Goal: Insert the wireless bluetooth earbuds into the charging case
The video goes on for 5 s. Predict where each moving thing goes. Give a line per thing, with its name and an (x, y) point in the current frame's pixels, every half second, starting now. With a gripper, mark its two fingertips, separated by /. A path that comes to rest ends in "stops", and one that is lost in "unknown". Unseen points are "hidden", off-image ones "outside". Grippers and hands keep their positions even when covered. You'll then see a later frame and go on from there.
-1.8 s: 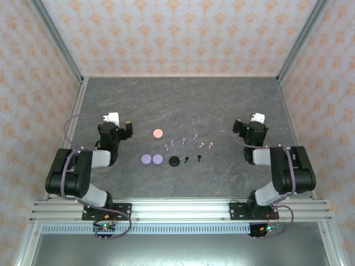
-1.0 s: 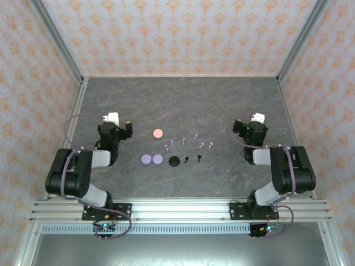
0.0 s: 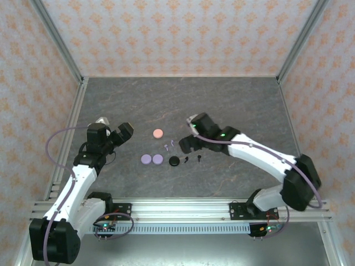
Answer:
black round charging case: (174, 161) hidden hidden hidden hidden hidden (170, 141) stops
robot's left gripper: (114, 138)/(129, 127) (115, 139)/(130, 128) (116, 139)/(130, 129) (116, 140)/(130, 130) (121, 136)/(135, 126) (140, 130)/(151, 126) (158, 135)/(165, 136) (168, 138)/(172, 139) (170, 138)/(173, 139) (170, 136)/(172, 137) (168, 140)/(170, 142)
robot's right gripper: (184, 143)/(202, 134) (172, 163)/(183, 153) (171, 166)/(181, 156) (172, 166)/(180, 159) (174, 161)/(180, 155) (173, 141)/(177, 133) (171, 140)/(174, 132) (170, 140)/(174, 132) (171, 140)/(174, 131) (175, 145)/(184, 127) (184, 145)/(194, 132)

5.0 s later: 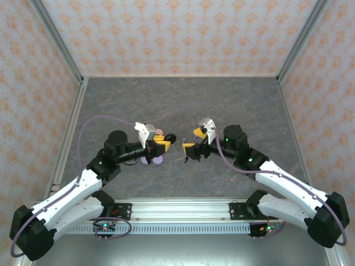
black round charging case: (170, 139) (171, 139) (171, 140) (171, 142) (170, 144) (169, 146) (168, 148) stops
robot's left gripper: (168, 140)/(170, 142) (170, 142)/(171, 144) (171, 144)/(173, 146) (171, 145)/(172, 147) (167, 147)/(169, 150) (165, 147)/(167, 150) (167, 153)/(168, 156) stops
robot's right gripper: (184, 145)/(194, 132) (177, 140)/(186, 129) (174, 134)/(184, 124) (183, 128)/(194, 121) (197, 142)/(209, 142) (198, 150)/(206, 151) (198, 153)/(204, 153) (196, 154)/(201, 154) stops

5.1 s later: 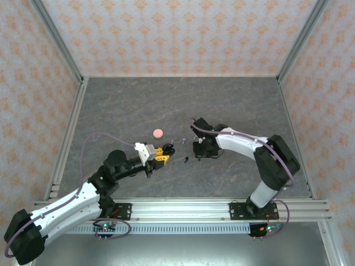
black earbud: (199, 158) hidden hidden hidden hidden hidden hidden hidden (170, 144) stops
robot's left gripper: (167, 153)/(168, 156) (169, 150)/(170, 153) (171, 148)/(172, 150) (171, 147)/(172, 150) (171, 147)/(172, 149) (171, 147)/(172, 150) (171, 147)/(172, 150) (171, 147)/(172, 149) (167, 147)/(169, 149) stops
robot's right gripper: (198, 155)/(201, 155) (191, 137)/(194, 137) (181, 137)/(183, 137) (177, 139)/(179, 139) (176, 138)/(178, 137) (174, 140)/(176, 139) (172, 142)/(175, 140) (173, 139)/(184, 135) (193, 141)/(203, 142) (187, 157)/(195, 157) (186, 157)/(192, 157)

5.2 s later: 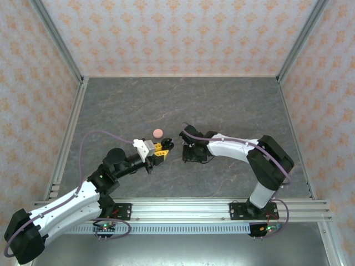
robot's right gripper: (187, 157)/(192, 158) (185, 157)/(190, 157) (186, 156)/(188, 156) (190, 140)/(192, 140) (178, 134)/(180, 132) (172, 136)/(174, 135) (172, 138)/(174, 136) (171, 140)/(173, 138) stops

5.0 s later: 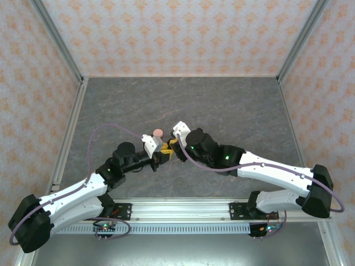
robot's right gripper: (172, 141)/(174, 139) (172, 141)/(174, 140) (173, 142)/(175, 140) (174, 143)/(176, 141) (173, 144)/(175, 142) (172, 146)/(177, 141) (179, 137)/(191, 128) (178, 144)/(190, 137) (176, 146)/(187, 139) (174, 146)/(189, 136) (180, 137)/(192, 130)

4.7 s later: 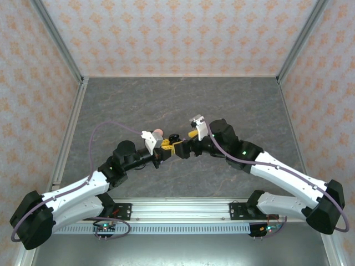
black round charging case: (174, 140) (174, 140) (174, 142) (175, 142) (179, 130) (186, 114) (190, 118) stops
robot's left gripper: (174, 144)/(175, 146) (174, 144)/(175, 146) (174, 144)/(175, 147) (175, 145)/(176, 148) (176, 129)/(177, 131) (185, 116)/(187, 116) (188, 120)/(192, 120) (178, 115)/(187, 114) (147, 117)/(159, 114) (119, 136)/(131, 127) (119, 137)/(131, 129)
robot's right gripper: (174, 145)/(189, 135) (175, 140)/(184, 134) (171, 142)/(175, 137) (175, 142)/(178, 134) (195, 130)/(208, 129) (212, 130)/(231, 133) (214, 134)/(232, 138) (211, 134)/(229, 138) (182, 144)/(200, 139) (156, 163)/(169, 148) (154, 165)/(162, 152)

